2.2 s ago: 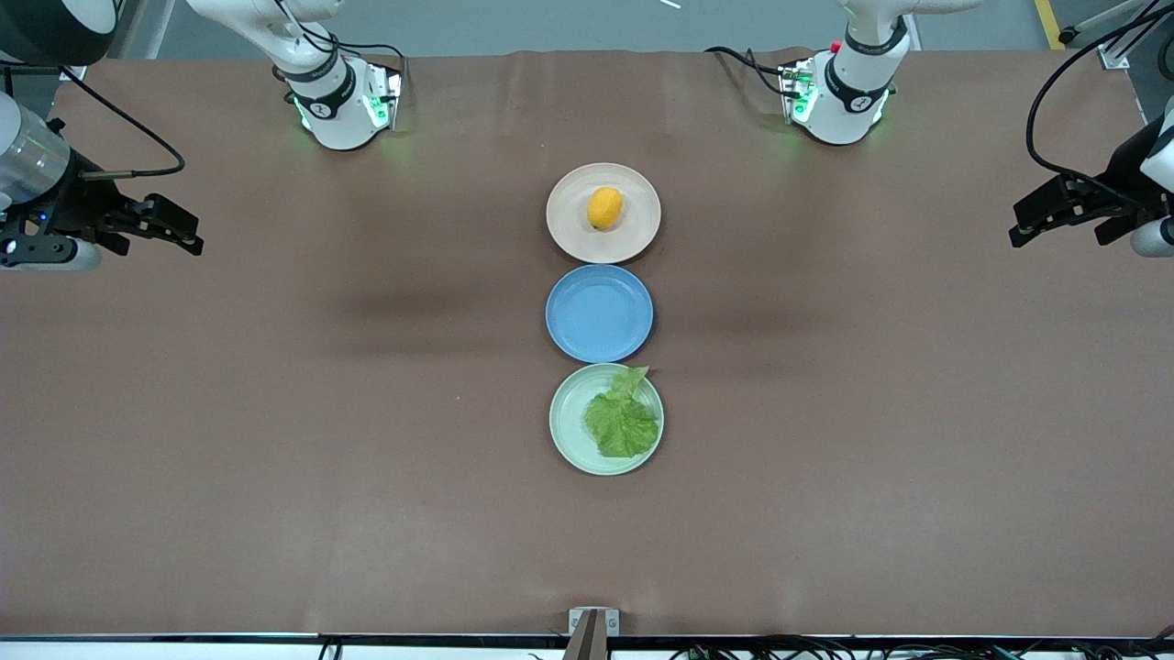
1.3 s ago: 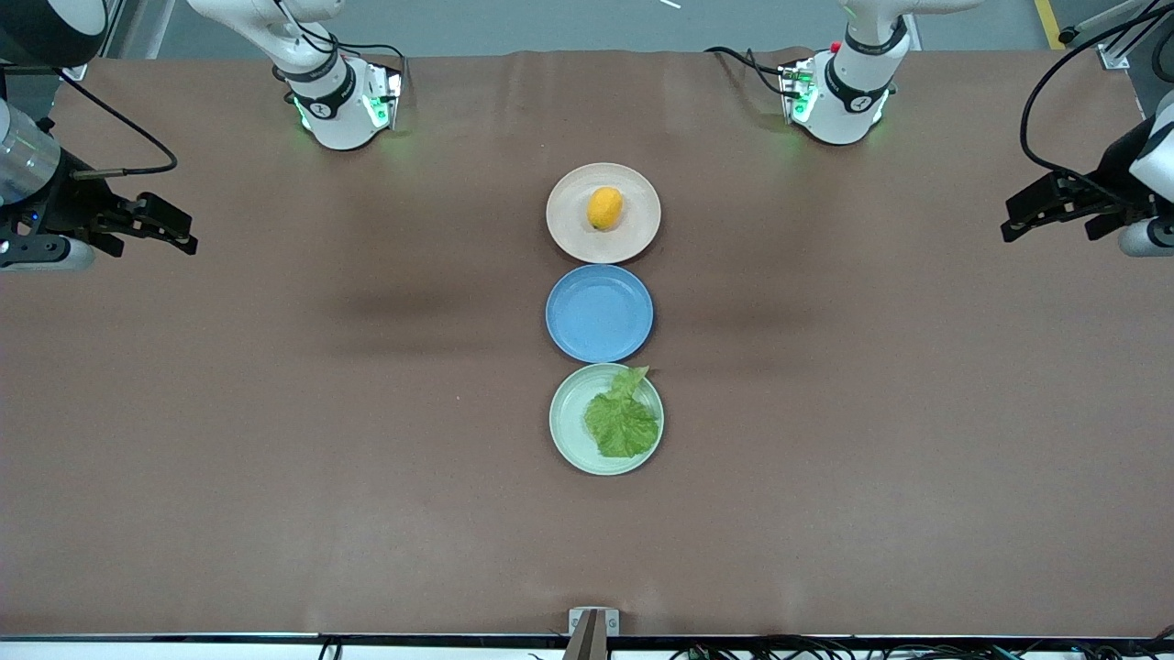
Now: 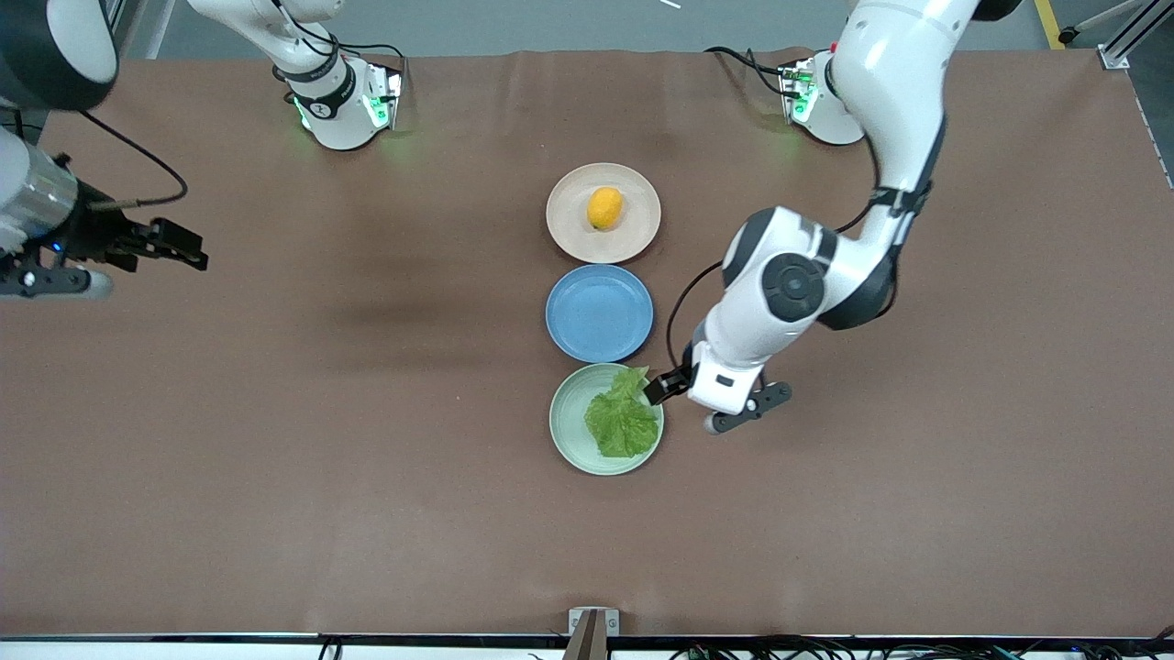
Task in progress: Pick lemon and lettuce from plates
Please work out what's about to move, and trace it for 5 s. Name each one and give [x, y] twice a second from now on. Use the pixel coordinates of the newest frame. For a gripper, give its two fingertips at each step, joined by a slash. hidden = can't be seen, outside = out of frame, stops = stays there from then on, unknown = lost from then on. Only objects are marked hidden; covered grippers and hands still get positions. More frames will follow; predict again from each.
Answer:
yellow lemon: [604, 207] [604, 207] [604, 207] [604, 208] [604, 209] [604, 211] [604, 213] [585, 232] [501, 281] [379, 336] [339, 366]
green lettuce leaf: [622, 416] [622, 416] [622, 416] [622, 416] [622, 416] [615, 421] [615, 427] [669, 433] [751, 406] [792, 381] [802, 377]
robot's left gripper: [657, 399]/[703, 377] [621, 422]/[661, 398] [619, 429]/[657, 404] [607, 433]/[643, 407] [607, 431]/[639, 408] [615, 425]/[628, 416] [617, 429]/[618, 428] [665, 438]/[667, 437] [764, 413]/[765, 412] [806, 385]/[807, 384] [815, 376]/[817, 375]
robot's right gripper: [137, 264]/[202, 262] [241, 265]/[299, 273] [434, 215]/[489, 230] [546, 191]/[593, 204] [578, 197]/[621, 211] [585, 199]/[625, 212] [588, 201]/[621, 211] [587, 218]/[614, 228] [487, 272]/[519, 279] [359, 330]/[393, 333] [311, 369]/[343, 369]

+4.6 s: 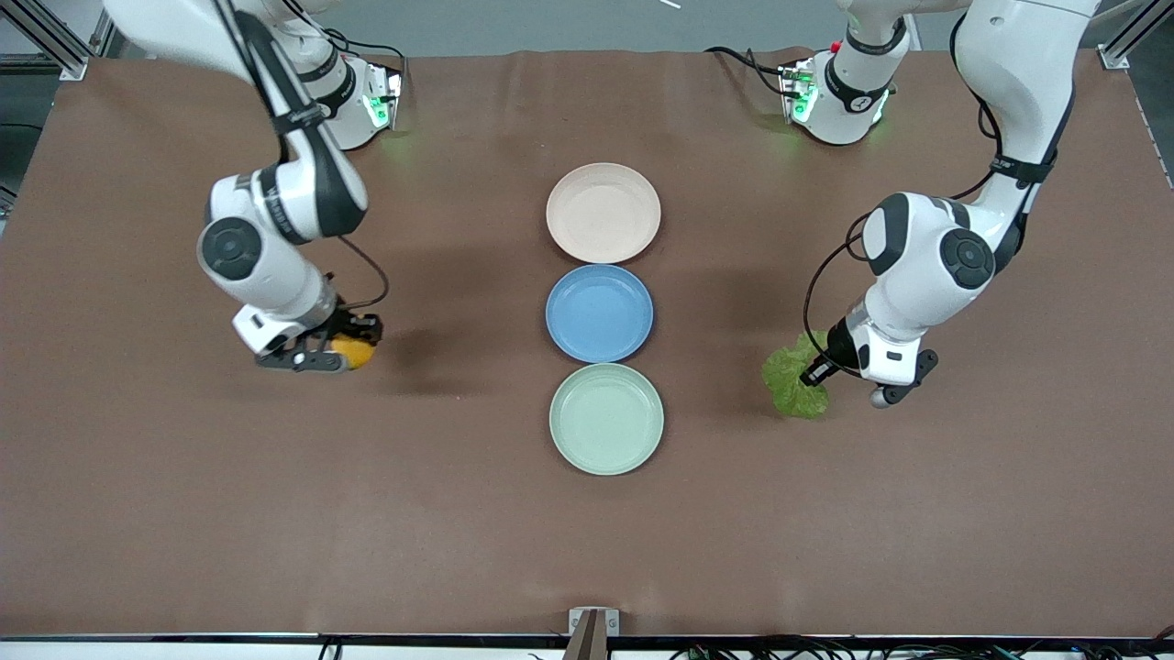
yellow lemon: [350, 348] [336, 371] stops
robot's left gripper: [805, 382]/[807, 381] [816, 376]/[818, 375] [824, 376]/[828, 374] [819, 393]/[849, 379] [862, 367]/[914, 358] [951, 301]/[1018, 298] [1018, 272]/[1095, 270] [1025, 248]/[1106, 246] [1017, 246]/[1097, 245] stops
robot's right gripper: [337, 340]/[370, 342] [314, 372]/[345, 371] [315, 373]/[347, 372] [295, 376]/[344, 375] [234, 371]/[292, 369] [148, 365]/[211, 363] [129, 360]/[195, 359] [126, 351]/[193, 348] [124, 306]/[193, 302] [121, 262]/[189, 258] [117, 253]/[186, 250]

